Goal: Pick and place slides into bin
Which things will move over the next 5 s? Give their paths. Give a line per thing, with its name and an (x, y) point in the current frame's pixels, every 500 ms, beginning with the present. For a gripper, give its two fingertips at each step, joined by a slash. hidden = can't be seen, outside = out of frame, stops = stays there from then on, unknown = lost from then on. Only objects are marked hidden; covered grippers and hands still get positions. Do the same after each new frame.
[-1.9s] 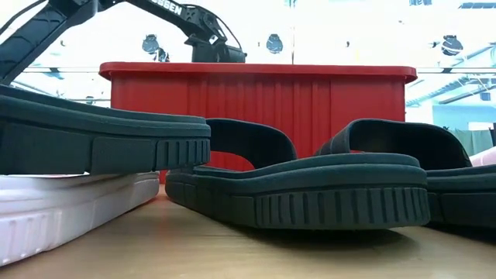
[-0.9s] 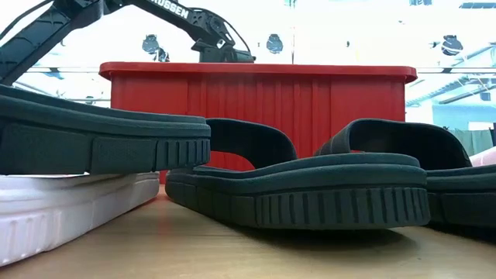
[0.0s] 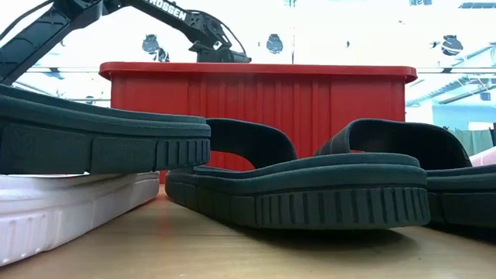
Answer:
pink slide sandal: (486, 169) (486, 169) (486, 169) (486, 169) (486, 169) (486, 169) (486, 169) (486, 169) (486, 168) (486, 158) (477, 104)
left gripper: (212, 133)/(221, 135) (209, 136)/(219, 138) (200, 122)/(211, 125) (188, 87)/(199, 89) (185, 30)/(193, 26) outside outside outside outside outside outside
right gripper: outside outside outside outside outside outside (485, 132)/(494, 131) (483, 145)/(494, 144) (481, 157)/(494, 154) (484, 137)/(494, 134) (477, 72)/(485, 70)

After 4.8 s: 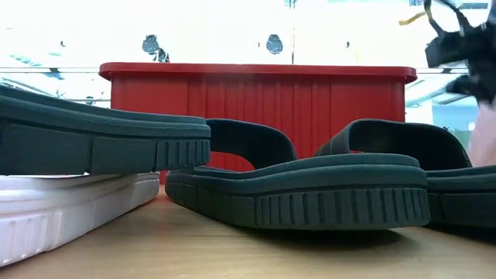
pink slide sandal: (485, 147) (448, 51) (338, 3) hidden hidden hidden hidden hidden hidden (352, 4) (312, 6)
right gripper: (490, 113)/(494, 111) (465, 31)/(474, 29) outside outside outside outside outside outside outside outside outside

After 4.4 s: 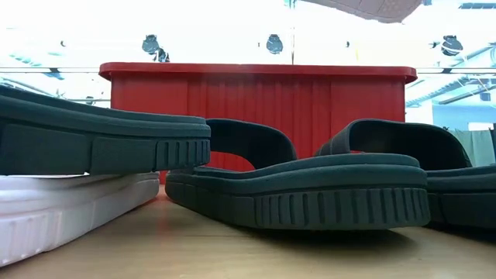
pink slide sandal: (360, 3) (320, 6) (279, 9) (245, 13) (237, 22) (228, 11) (225, 7) (229, 19) hidden hidden hidden
left gripper: outside outside outside outside (212, 3)/(196, 3) (210, 1)/(197, 3) (215, 1)/(198, 2) (220, 6)/(206, 6) (226, 37)/(218, 36) (233, 74)/(232, 72) (239, 107)/(243, 104)

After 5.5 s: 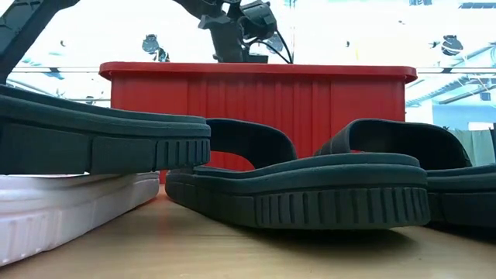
left gripper: (237, 112)/(242, 110) (236, 113)/(241, 112) (235, 115)/(242, 115) (235, 117)/(243, 117) (235, 115)/(243, 116) (236, 114)/(243, 114) (220, 105)/(229, 107) (201, 95)/(211, 98) (217, 112)/(226, 114) (224, 122)/(232, 124) (226, 129)/(233, 130)

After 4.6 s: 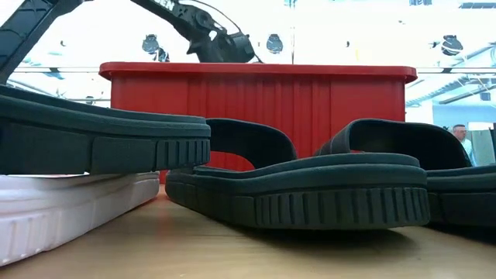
left gripper: (226, 124)/(233, 126) (226, 130)/(233, 132) (226, 136)/(233, 138) (225, 141)/(232, 143) (222, 140)/(229, 142) (221, 136)/(228, 138) (222, 134)/(228, 135) (231, 144)/(238, 146) (232, 143)/(239, 144) (231, 143)/(239, 144) (226, 114)/(236, 116)

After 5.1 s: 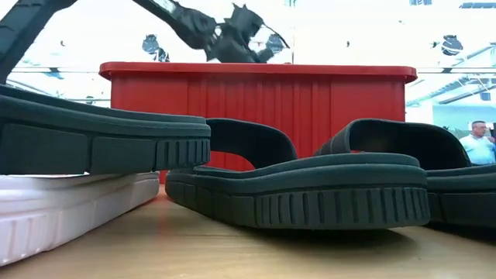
pink slide sandal: (64, 195) (64, 195) (64, 195) (64, 195) (64, 195) (64, 195) (64, 195) (64, 194) (70, 191) (73, 149) (74, 115)
black slide sandal: (87, 137) (87, 137) (87, 137) (87, 137) (87, 137) (87, 137) (87, 135) (88, 132) (89, 143) (71, 111) (67, 87)
black slide sandal: (291, 181) (291, 181) (291, 181) (291, 181) (291, 181) (291, 181) (291, 181) (291, 181) (279, 178) (232, 175) (229, 174)
left gripper: (225, 109)/(235, 111) (204, 64)/(212, 60) (191, 37)/(198, 29) outside (33, 51)/(59, 58) (48, 108)/(74, 114) (51, 127)/(76, 133) (23, 132)/(59, 136) (68, 141)/(79, 143) (89, 100)/(97, 97) (98, 67)/(105, 62)

